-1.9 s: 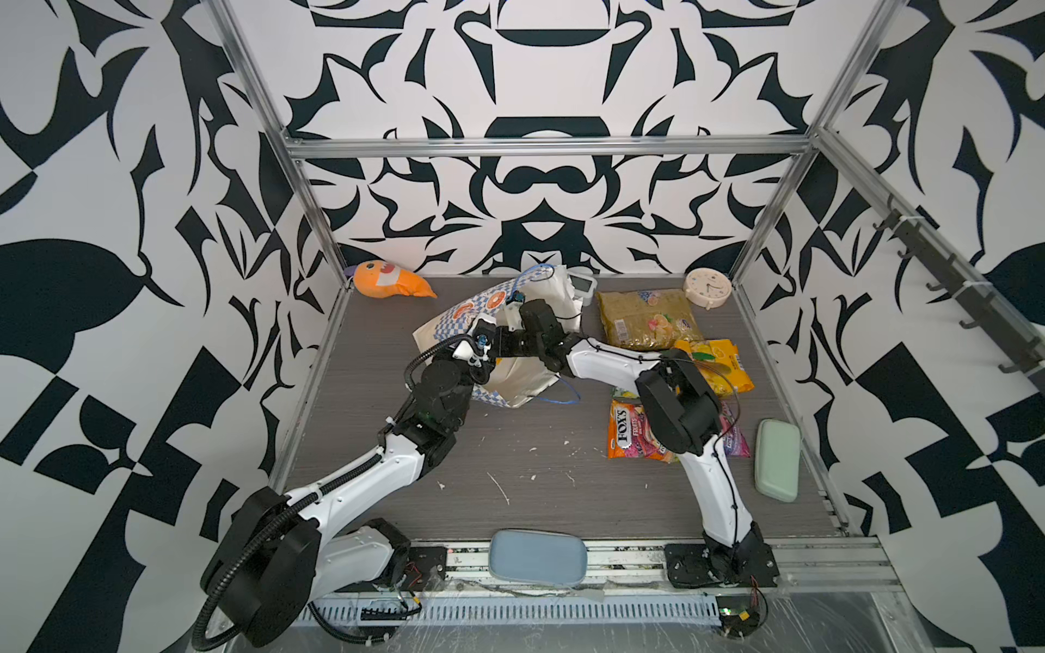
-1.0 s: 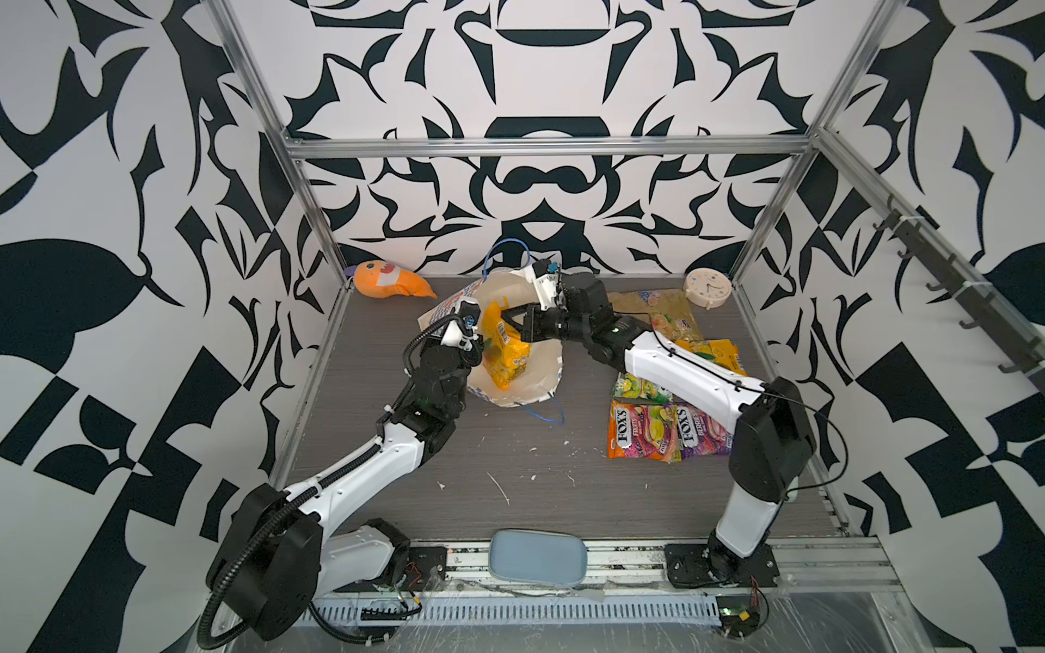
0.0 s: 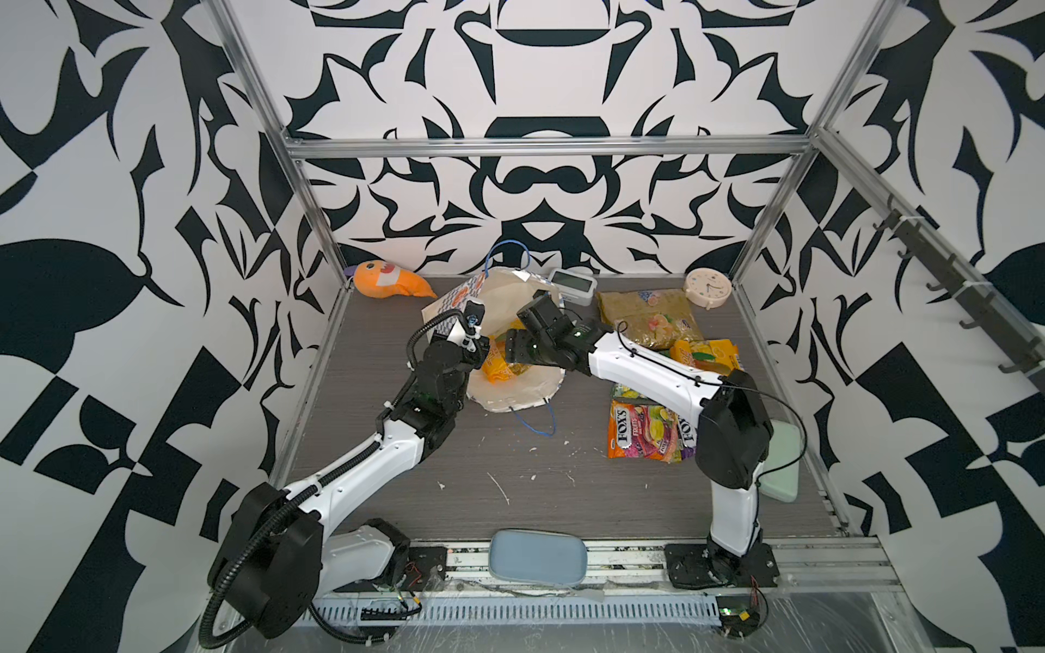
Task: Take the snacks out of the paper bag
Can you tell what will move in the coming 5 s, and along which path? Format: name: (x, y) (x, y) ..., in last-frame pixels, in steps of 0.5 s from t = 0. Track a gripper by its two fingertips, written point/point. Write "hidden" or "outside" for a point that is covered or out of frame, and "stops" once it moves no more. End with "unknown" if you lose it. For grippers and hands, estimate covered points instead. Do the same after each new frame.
blue checkered paper bag: (505, 336) (505, 334) (505, 331) (508, 330) (506, 319) (482, 302) (451, 307) (450, 314) (458, 320) (471, 322) (481, 320)
yellow snack pouch: (508, 354) (508, 350) (511, 337) (506, 343) (506, 317) (511, 297) (598, 256) (581, 319) (577, 348) stops
robot's left gripper: (466, 313)/(466, 313) (471, 315)/(472, 315) (474, 316)/(475, 316) (471, 317)/(472, 317) (465, 307)/(465, 307) (440, 293)/(441, 294) (419, 294)/(420, 294) (416, 305)/(417, 304) (413, 300)/(414, 300) (435, 320)/(435, 319) (441, 320)/(454, 307)
robot's right gripper: (507, 346)/(540, 349) (509, 350)/(540, 364) (510, 340)/(522, 349) (514, 337)/(520, 340) (504, 317)/(509, 319) (522, 302)/(527, 302) (603, 264)/(608, 265) (583, 321)/(587, 321) (585, 348)/(589, 347) (578, 341)/(582, 340) (584, 340)/(595, 337)

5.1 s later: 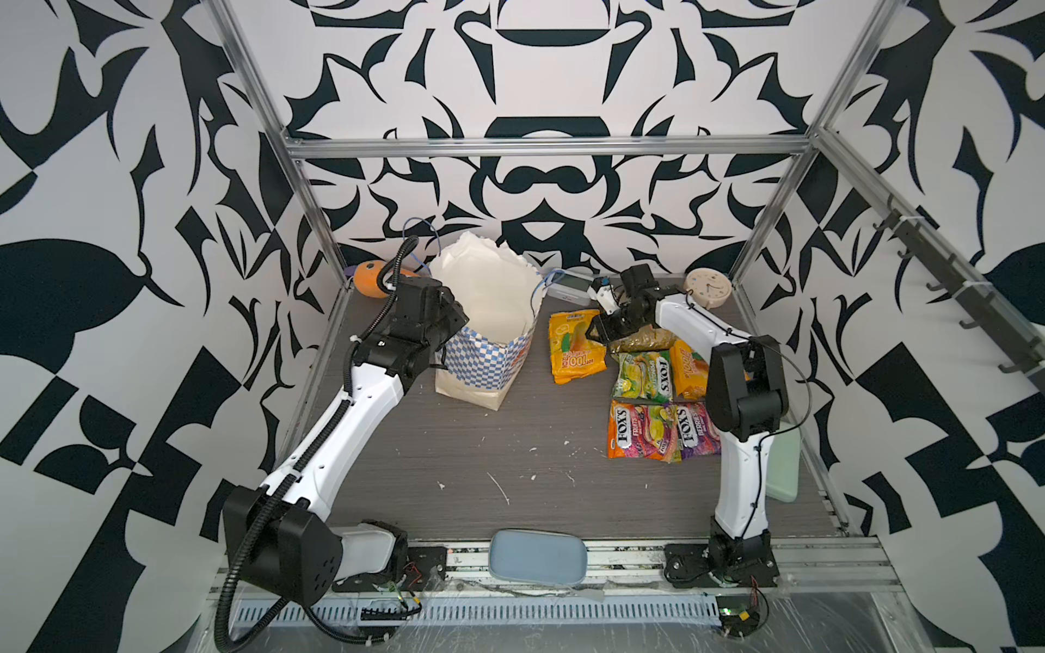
robot's left gripper: (443, 319)/(458, 305) (395, 300)/(422, 281) (344, 346)/(351, 335) (382, 364)/(389, 354) (399, 369)/(406, 360) (402, 373)/(409, 363) (416, 379)/(424, 371) (427, 376)/(436, 368) (430, 384)/(438, 375) (387, 356)/(409, 341) (356, 387)/(399, 369)
robot's right gripper: (585, 337)/(596, 334) (596, 327)/(611, 323) (559, 332)/(560, 332) (554, 348)/(555, 348) (558, 343)/(559, 343) (561, 342)/(562, 342) (551, 346)/(554, 345) (554, 347)/(558, 346) (560, 343)/(566, 342) (604, 325)/(631, 323) (673, 362)/(721, 368)

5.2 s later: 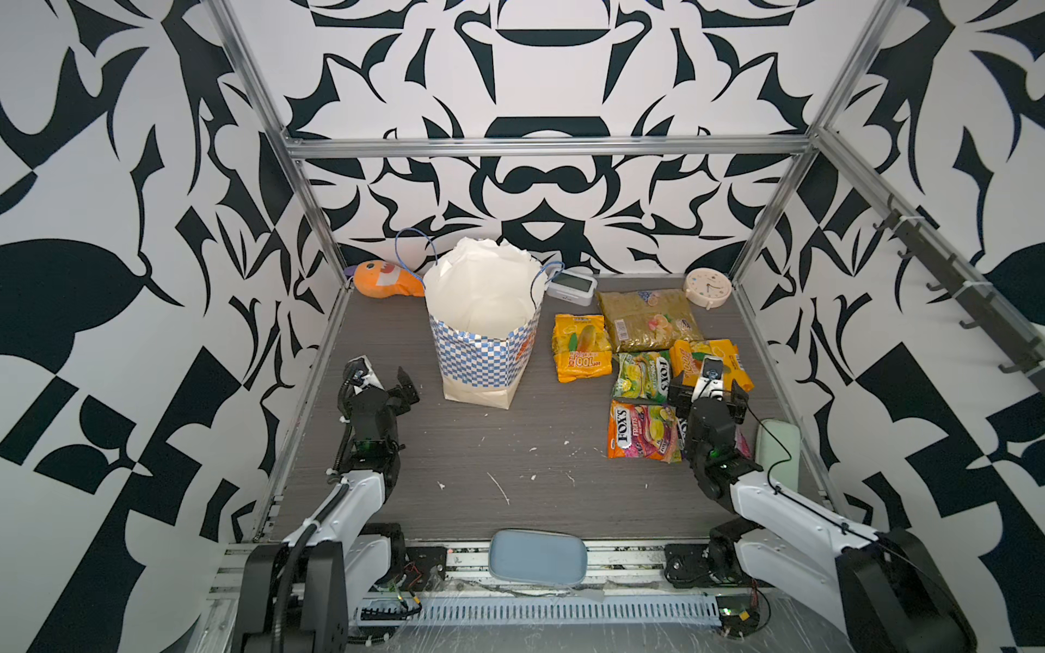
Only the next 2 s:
robot's left gripper: (356, 386)/(399, 370) (369, 382)/(412, 372) (384, 378)/(425, 375) (373, 371)/(413, 364) (373, 373)/(413, 365)
robot's right gripper: (683, 373)/(730, 381) (665, 380)/(709, 382) (662, 376)/(705, 377) stops

